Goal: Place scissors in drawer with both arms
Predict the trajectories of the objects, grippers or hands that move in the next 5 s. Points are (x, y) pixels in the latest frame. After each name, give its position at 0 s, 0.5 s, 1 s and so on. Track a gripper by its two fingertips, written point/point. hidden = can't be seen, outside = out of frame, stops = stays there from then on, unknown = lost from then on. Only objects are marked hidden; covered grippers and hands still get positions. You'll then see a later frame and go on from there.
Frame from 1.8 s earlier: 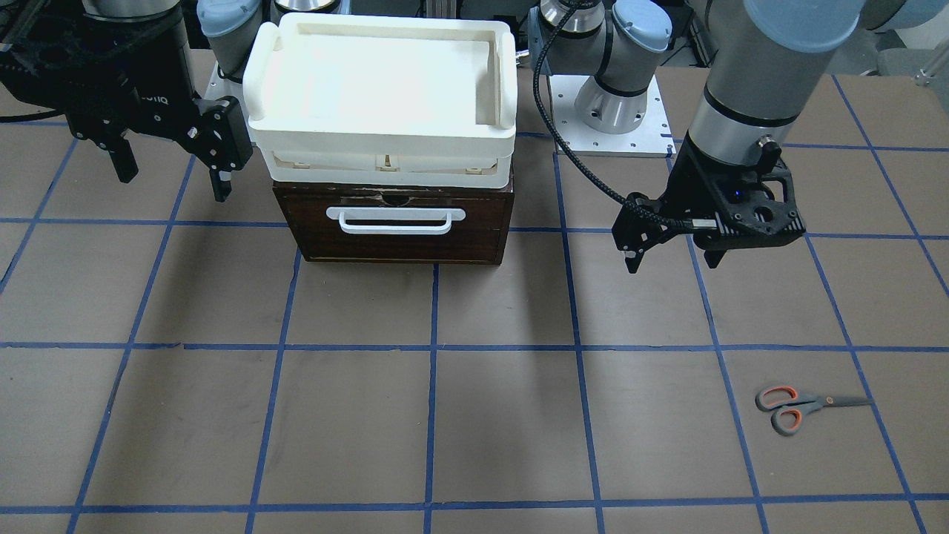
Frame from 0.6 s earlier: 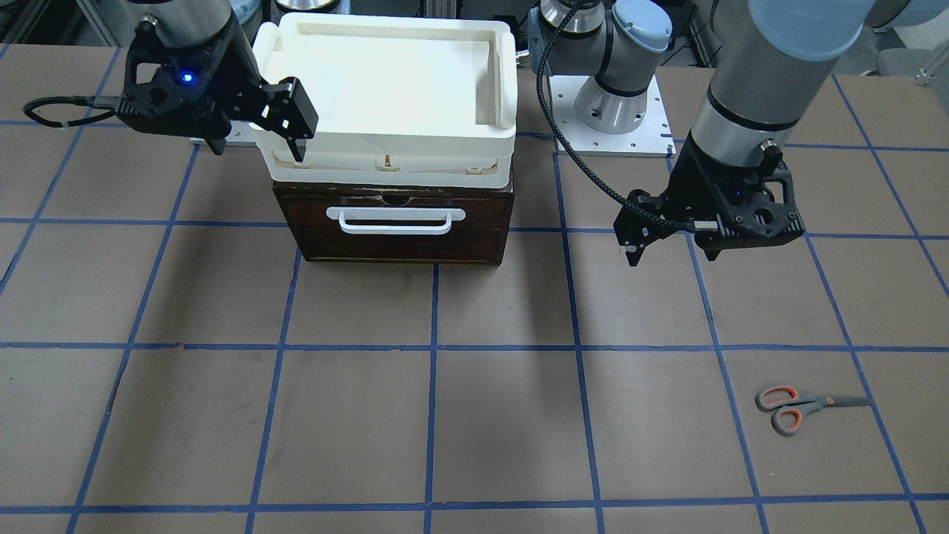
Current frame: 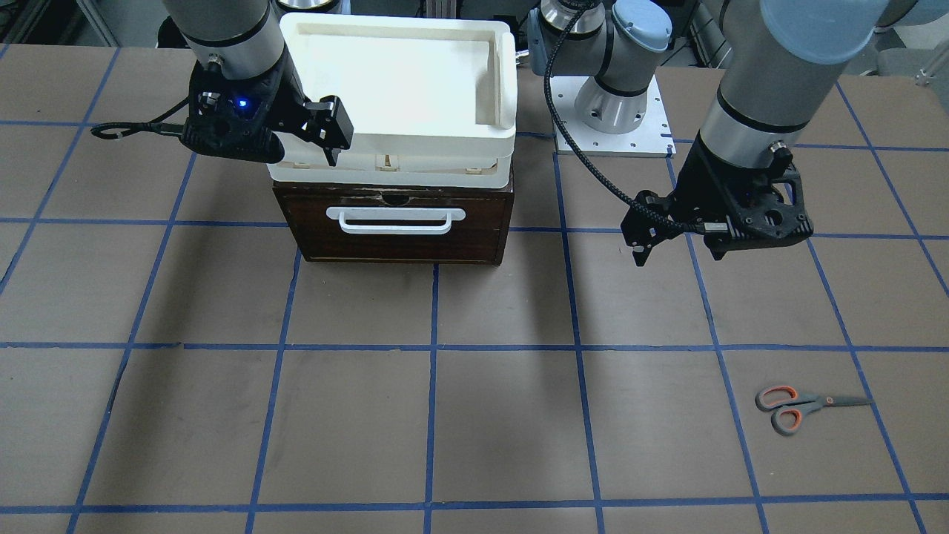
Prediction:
robot's left gripper: (709, 255)/(640, 260) (709, 256)/(639, 261) (709, 256)/(639, 261) (710, 255)/(640, 261) (710, 255)/(640, 261) (709, 256)/(640, 261) (716, 262)/(644, 261) (779, 289)/(707, 265) (821, 319)/(762, 272) (840, 380)/(794, 324) (860, 411)/(821, 354)
robot's right gripper: (331, 160)/(262, 148) (353, 165)/(282, 166) (366, 180)/(303, 210) (368, 191)/(331, 246) (381, 199)/(367, 259) (390, 207)/(395, 265) (398, 206)/(403, 262) (397, 206)/(401, 260) (397, 217)/(402, 269) (397, 220)/(402, 270) (394, 236)/(400, 286)

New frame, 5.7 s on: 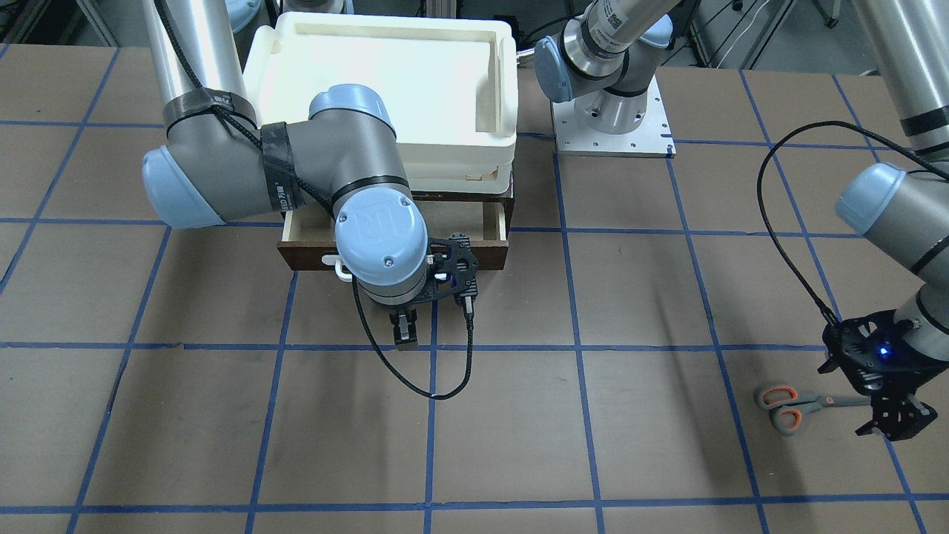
wooden drawer with white handle: (393, 208) (391, 226) (389, 243) (388, 254) (386, 265) stops
robot's left gripper: (859, 431)/(822, 375) (858, 433)/(823, 376) (859, 427)/(828, 372) (853, 430)/(826, 379) (837, 432)/(814, 382) (826, 434)/(805, 385) (818, 433)/(800, 390) (815, 427)/(801, 396) (810, 421)/(802, 400) stops
robot's right gripper: (395, 272)/(401, 325) (388, 292)/(395, 344) (386, 311)/(394, 365) (384, 326)/(393, 379) (378, 338)/(386, 393) (381, 345)/(389, 401) (385, 346)/(393, 401) (384, 344)/(392, 401) (360, 323)/(363, 384) (309, 242)/(290, 308) (288, 162)/(235, 212)

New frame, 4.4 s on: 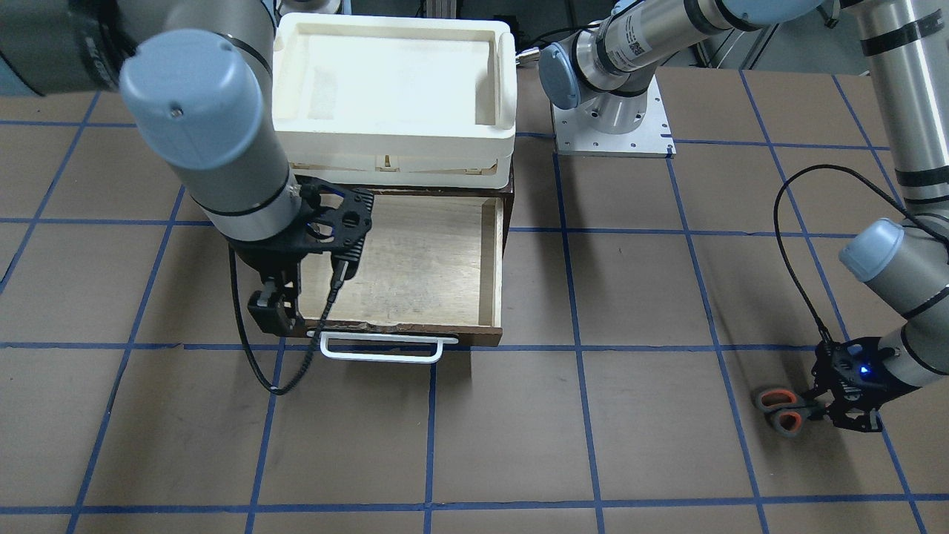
orange-handled scissors: (807, 408) (811, 404) (816, 400) (762, 371) (691, 335) (605, 310) (508, 295) (416, 280) (404, 272) (394, 266) (394, 271)
robot's left gripper: (811, 419)/(803, 399) (814, 417)/(806, 399) (823, 407)/(816, 388) (804, 375)/(797, 355) (696, 334)/(688, 313) (564, 298)/(557, 277) (478, 287)/(471, 267) (427, 284)/(421, 266) (413, 280)/(407, 262) (402, 268)/(396, 251) (401, 264)/(396, 247)
robot's right gripper: (316, 254)/(300, 320) (288, 167)/(240, 220) (276, 116)/(197, 139) (281, 119)/(198, 131) (287, 136)/(206, 141) (285, 135)/(204, 139) (286, 130)/(206, 134) (291, 127)/(212, 125) stops

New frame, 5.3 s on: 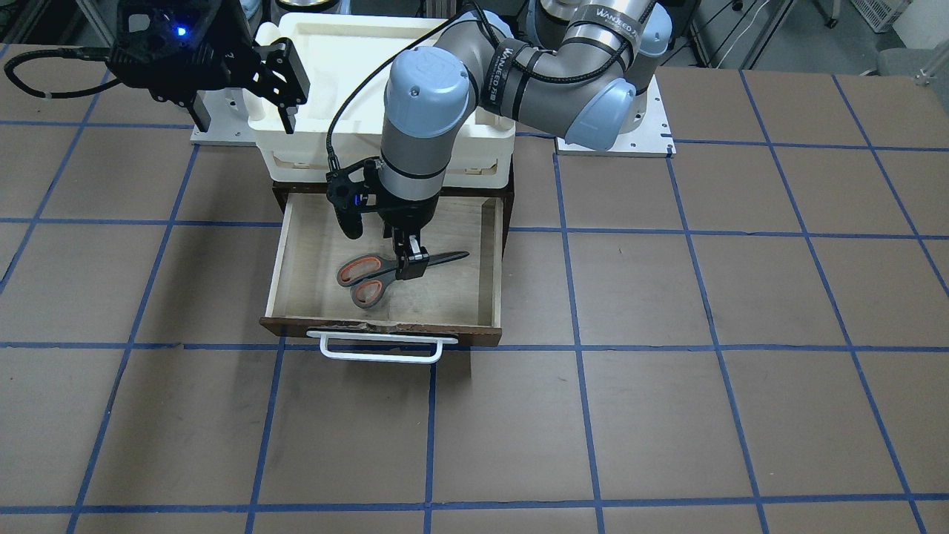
robot's left gripper: (401, 272)/(390, 239) (426, 272)/(404, 221) (614, 274)/(554, 225) (750, 234)/(670, 212) (762, 208)/(684, 202) (763, 209)/(690, 209) (763, 212)/(692, 214) (743, 214)/(673, 219) (724, 210)/(652, 215) stops

